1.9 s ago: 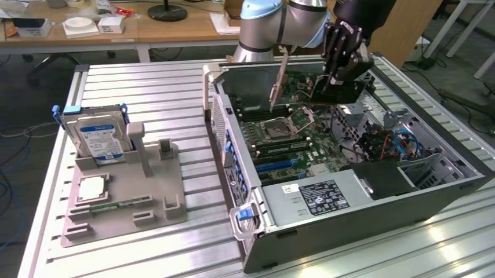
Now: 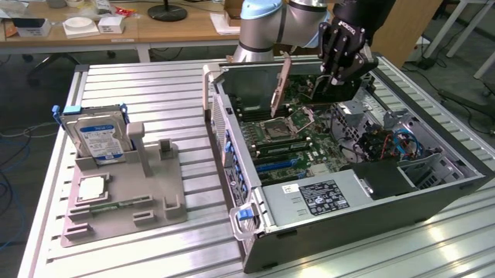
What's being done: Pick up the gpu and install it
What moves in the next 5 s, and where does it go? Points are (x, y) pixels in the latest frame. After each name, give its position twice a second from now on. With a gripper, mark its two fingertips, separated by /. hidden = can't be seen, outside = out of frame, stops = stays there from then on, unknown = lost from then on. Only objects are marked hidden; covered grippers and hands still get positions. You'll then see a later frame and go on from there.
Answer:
graphics card: (313, 88) (313, 89) (311, 91) (309, 94) (306, 98) (304, 100) (303, 101) (301, 103) (300, 104) (298, 106) (295, 107)
gripper: (323, 89)/(327, 95) (322, 89)/(327, 95) (321, 91)/(325, 97) (317, 94)/(321, 100) (314, 97)/(318, 103) (312, 99)/(316, 105) (311, 101)/(315, 106) (310, 102)/(314, 108) (308, 103)/(312, 109) (305, 105)/(309, 111) (303, 106)/(307, 112)

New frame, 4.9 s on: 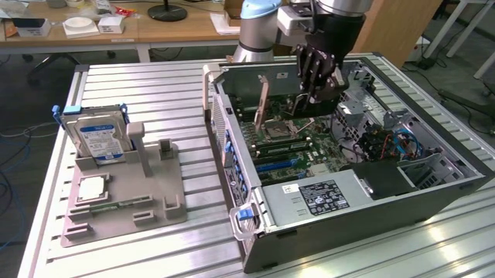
graphics card: (295, 107) (294, 107) (292, 109) (291, 111) (290, 113) (290, 115) (289, 117) (288, 119) (287, 121) (286, 123) (285, 125)
gripper: (303, 106)/(307, 112) (302, 107)/(306, 113) (300, 108)/(304, 114) (299, 111)/(303, 117) (298, 114)/(301, 119) (296, 115)/(300, 121) (295, 117)/(299, 123) (294, 120)/(298, 125) (293, 121)/(296, 127) stops

